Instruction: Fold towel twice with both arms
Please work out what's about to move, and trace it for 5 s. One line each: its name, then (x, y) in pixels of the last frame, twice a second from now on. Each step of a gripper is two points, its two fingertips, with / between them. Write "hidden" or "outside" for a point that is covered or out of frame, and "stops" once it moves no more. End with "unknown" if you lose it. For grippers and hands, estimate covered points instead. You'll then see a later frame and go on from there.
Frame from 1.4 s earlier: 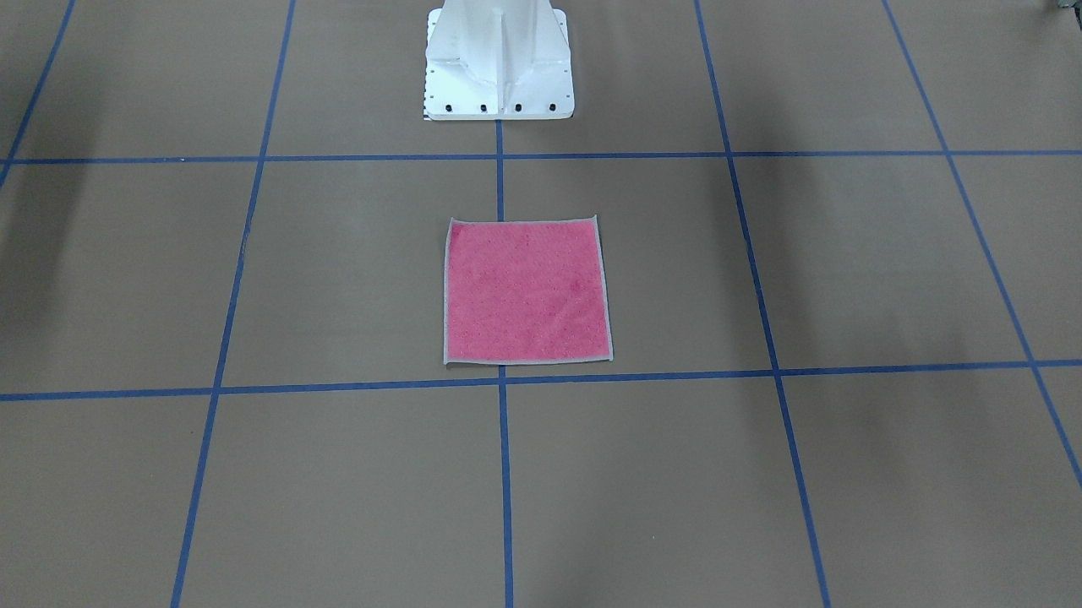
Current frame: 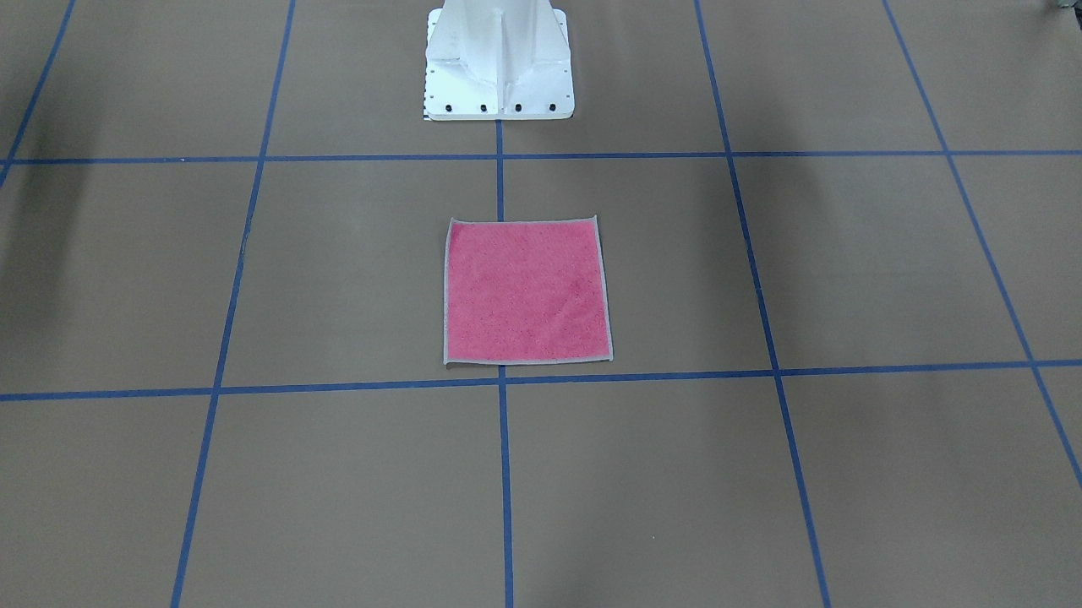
robot's left gripper: outside outside outside/(1064, 223) (990, 254)/(931, 236) (875, 245)/(828, 234) (763, 243)/(720, 239) (681, 227)/(639, 225) (632, 218)/(588, 221) (622, 217)/(583, 221) (609, 224)/(591, 226) (599, 221)/(583, 225)
robot's right gripper: outside outside outside outside (100, 235)/(55, 243) (206, 243)/(167, 244) (298, 238)/(266, 235) (389, 228)/(355, 221) (448, 207)/(416, 200) (455, 202)/(423, 195) (455, 202)/(423, 195)

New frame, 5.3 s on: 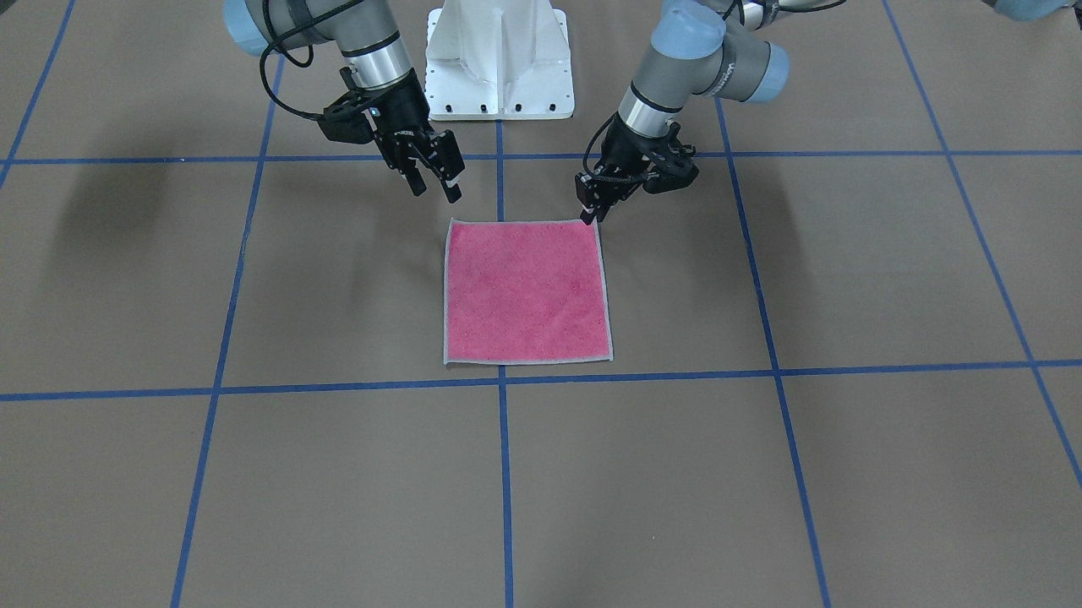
robot's right gripper: (455, 202)/(422, 195) (455, 202)/(422, 195) (453, 203)/(420, 196) (454, 205)/(426, 197) (455, 216)/(435, 208) (458, 217)/(443, 211) (455, 221)/(440, 215) (456, 228)/(439, 221) (460, 229)/(445, 223) (456, 228)/(450, 226) (454, 227)/(454, 227)

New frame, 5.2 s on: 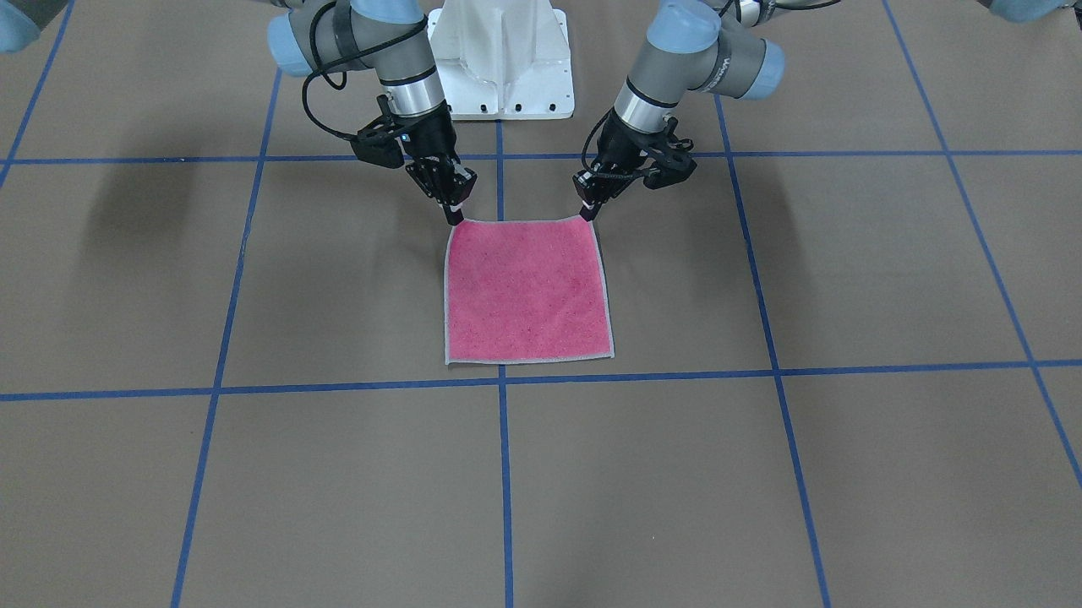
pink and grey towel: (527, 291) (521, 277) (514, 263) (509, 256) (508, 267) (508, 278) stops
robot's left gripper: (585, 222)/(585, 222) (580, 204)/(580, 204) (579, 190)/(578, 190) (575, 198)/(575, 198) (576, 224)/(576, 224) (579, 252)/(579, 252) (576, 273)/(576, 273) (583, 283)/(582, 283) (606, 284)/(573, 291) (614, 276)/(568, 283) (612, 272)/(567, 278)
robot's right gripper: (456, 225)/(456, 225) (448, 202)/(448, 202) (439, 174)/(439, 174) (438, 210)/(438, 210) (434, 248)/(434, 248) (432, 256)/(432, 256) (427, 265)/(427, 265) (425, 269)/(425, 269) (439, 288)/(412, 277) (424, 302)/(376, 287) (345, 328)/(284, 319)

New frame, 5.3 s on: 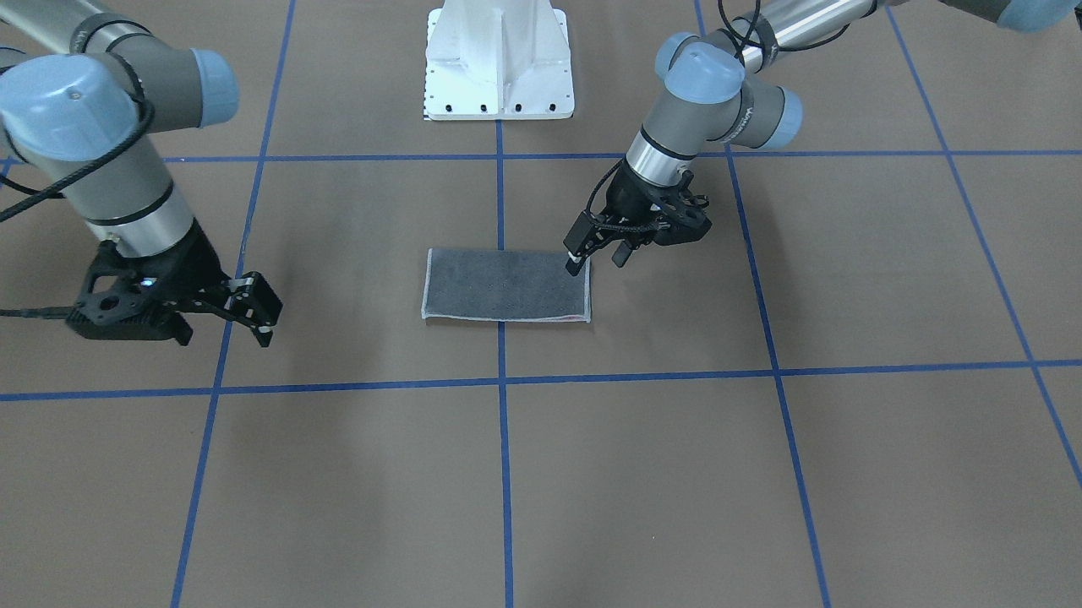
pink and grey towel: (507, 285) (507, 285) (507, 285) (507, 285) (507, 285) (507, 285) (507, 285) (516, 286) (524, 287) (535, 289) (545, 290)
robot's left gripper: (614, 268)/(571, 275) (604, 257)/(566, 262) (595, 259)/(564, 265) (590, 262)/(567, 266) (588, 263)/(570, 267) (588, 264)/(573, 267) (587, 265)/(576, 267) (581, 264)/(580, 264) (601, 268)/(601, 268) (614, 276)/(614, 276) (616, 273)/(616, 273)
robot's right gripper: (269, 341)/(197, 340) (123, 345)/(34, 360) (67, 341)/outside (63, 339)/outside (63, 340)/outside (63, 340)/outside (63, 340)/outside (63, 340)/outside (15, 334)/outside outside outside

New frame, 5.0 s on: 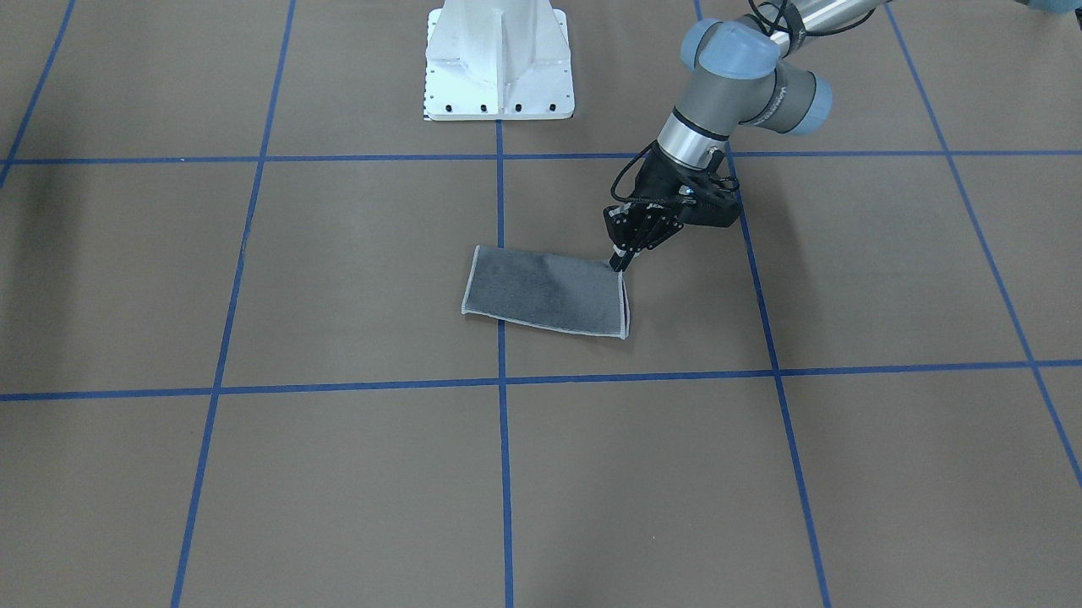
pink and grey towel: (546, 291) (537, 284) (523, 283) (510, 282) stops
robot's left gripper: (614, 272)/(614, 272) (557, 251)/(556, 251) (507, 245)/(506, 245) (476, 256)/(476, 256) (466, 264)/(465, 264) (464, 265)/(450, 263) (488, 257)/(434, 251) (594, 267)/(532, 259) (816, 278)/(750, 262) (1049, 269)/(976, 248) outside/(1069, 235)

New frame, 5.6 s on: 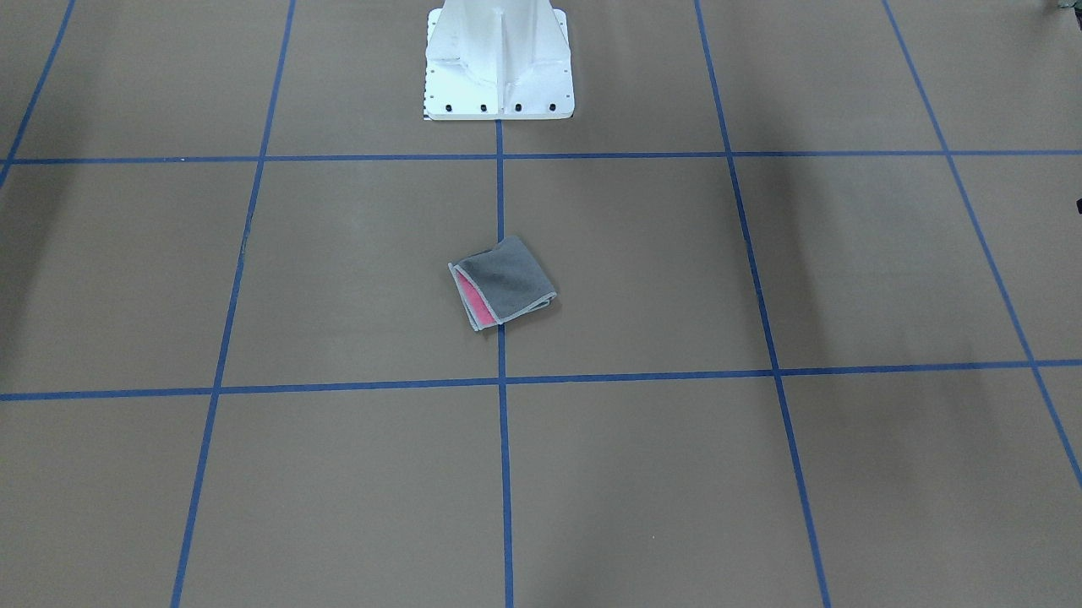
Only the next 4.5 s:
robot's left gripper: outside outside outside/(1080, 192) stops

